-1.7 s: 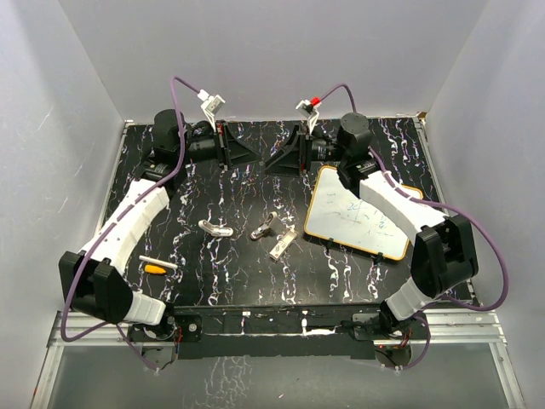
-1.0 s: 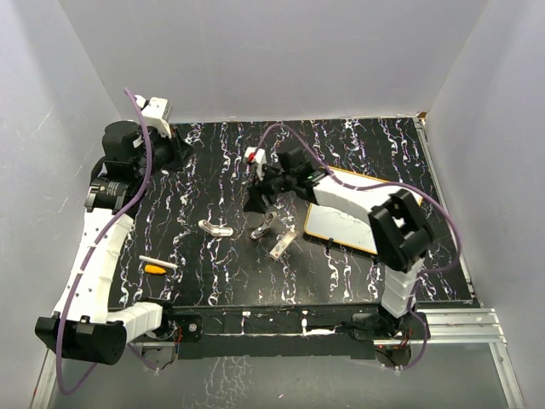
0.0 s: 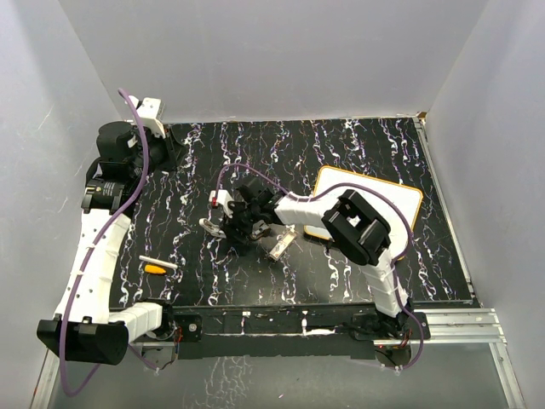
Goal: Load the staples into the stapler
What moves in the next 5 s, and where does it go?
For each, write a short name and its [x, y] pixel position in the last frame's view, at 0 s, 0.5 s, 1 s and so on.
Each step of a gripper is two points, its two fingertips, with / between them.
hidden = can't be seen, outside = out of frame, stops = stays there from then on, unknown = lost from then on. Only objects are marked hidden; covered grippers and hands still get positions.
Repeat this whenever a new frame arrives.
robot's left gripper: [184, 146]/[187, 147] [185, 157]/[188, 158] [184, 176]/[188, 177] [191, 195]/[194, 196] [205, 219]/[207, 221] [213, 227]/[215, 229] stops
robot's right gripper: [227, 244]/[230, 230] [220, 261]/[222, 248] [213, 251]/[216, 238] [232, 235]/[233, 221] [275, 209]/[277, 194] [286, 213]/[289, 198] [287, 217]/[290, 202] stops

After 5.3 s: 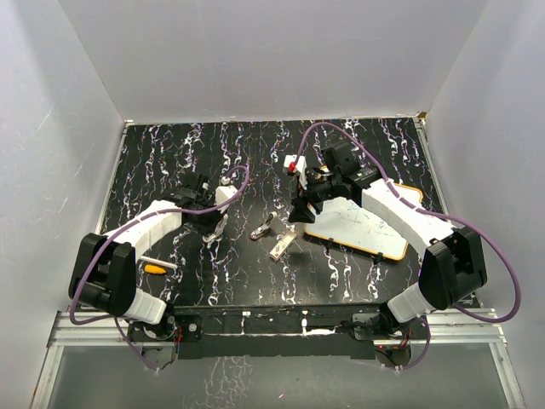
robot's left gripper: [212, 228]/[214, 230] [212, 229]/[214, 231] [211, 230]/[213, 232] [211, 230]/[213, 232] [211, 230]/[213, 232] [212, 230]/[214, 232] [211, 229]/[215, 233] [211, 229]/[217, 236] [198, 221]/[206, 227] [198, 233]/[203, 236] [199, 241]/[203, 243]
robot's right gripper: [288, 220]/[291, 204] [288, 220]/[291, 204] [288, 220]/[291, 204] [288, 220]/[291, 205] [288, 220]/[291, 205] [288, 220]/[291, 205] [288, 221]/[291, 205] [288, 220]/[292, 204] [282, 213]/[286, 197] [246, 208]/[252, 199] [228, 217]/[234, 210]

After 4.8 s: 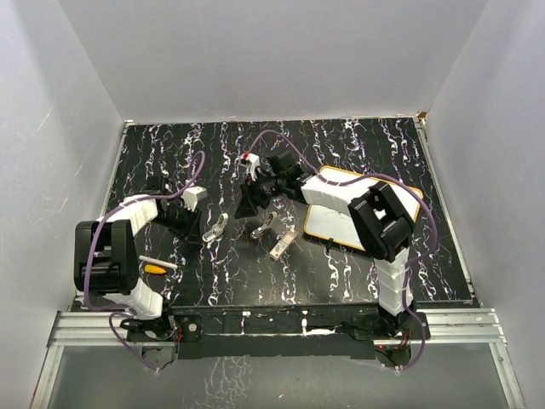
robot's left gripper: [198, 239]/[202, 242] [201, 240]/[204, 241] [203, 238]/[205, 239] [204, 235]/[206, 236] [205, 235]/[207, 236] [206, 235]/[208, 236] [203, 235]/[205, 236] [193, 220]/[199, 222] [203, 224]/[210, 227] [205, 231]/[210, 234] [204, 239]/[210, 241]
robot's right gripper: [235, 216]/[241, 209] [224, 218]/[230, 212] [220, 218]/[224, 214] [218, 218]/[222, 215] [213, 222]/[217, 218] [211, 225]/[214, 221] [216, 231]/[220, 219] [229, 227]/[231, 209] [251, 225]/[254, 206] [254, 224]/[257, 205] [256, 222]/[260, 203]

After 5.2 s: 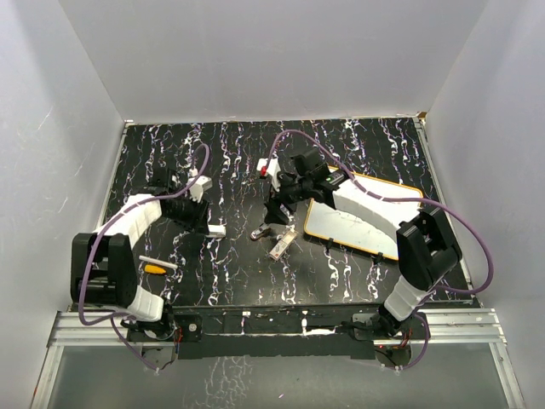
robot's left gripper: [201, 228]/[209, 232] [206, 215]/[216, 226] [234, 221]/[241, 239] [247, 225]/[252, 241] [250, 228]/[254, 240] [251, 230]/[255, 239] [253, 230]/[256, 237] [253, 230]/[256, 237] [253, 229]/[256, 236] [248, 228]/[254, 245] [247, 208]/[254, 226]
robot's right gripper: [265, 220]/[270, 201] [276, 216]/[284, 198] [272, 218]/[281, 203] [271, 224]/[279, 214] [270, 224]/[276, 216] [271, 222]/[275, 216] [266, 225]/[269, 220] [265, 226]/[268, 221] [263, 228]/[266, 223] [267, 219]/[270, 212] [281, 195]/[286, 186]

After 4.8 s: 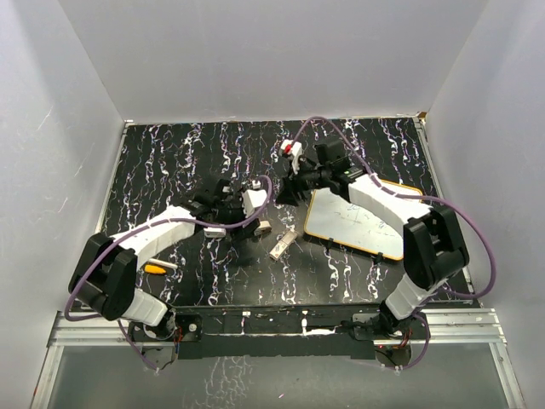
robot's left gripper: [248, 216]/[254, 234] [249, 209]/[257, 223] [247, 221]/[254, 232] [244, 220]/[253, 235] [243, 208]/[253, 225] [203, 169]/[229, 184] [243, 212]/[255, 221] [248, 217]/[257, 224] [252, 221]/[257, 225] [253, 227]/[257, 230] [253, 226]/[257, 230]
robot's right gripper: [275, 201]/[280, 192] [286, 204]/[291, 195] [286, 204]/[292, 195] [290, 205]/[296, 195] [296, 198]/[304, 186] [335, 164]/[357, 154] [337, 175]/[359, 164] [336, 176]/[357, 165] stops

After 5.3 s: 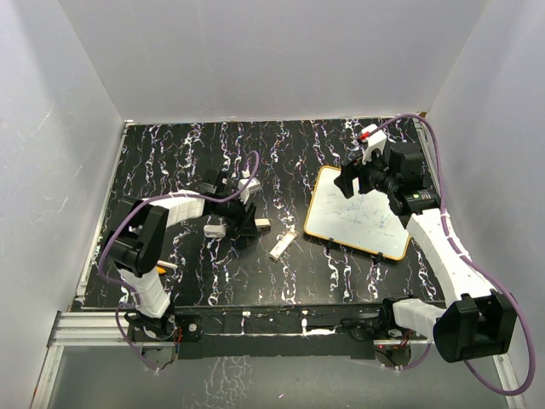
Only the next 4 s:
robot's left gripper: [250, 226]/[258, 234] [251, 212]/[260, 221] [252, 219]/[255, 223] [254, 223]/[255, 224] [252, 215]/[257, 220] [220, 172]/[243, 188] [164, 152]/[200, 161] [139, 156]/[177, 159] [140, 155]/[178, 158]
robot's right gripper: [335, 180]/[357, 168] [335, 180]/[356, 168] [334, 183]/[356, 171] [335, 182]/[357, 170] [335, 183]/[357, 170] [350, 164]/[380, 153] [373, 145]/[412, 136] [386, 144]/[428, 136] [393, 144]/[434, 140]

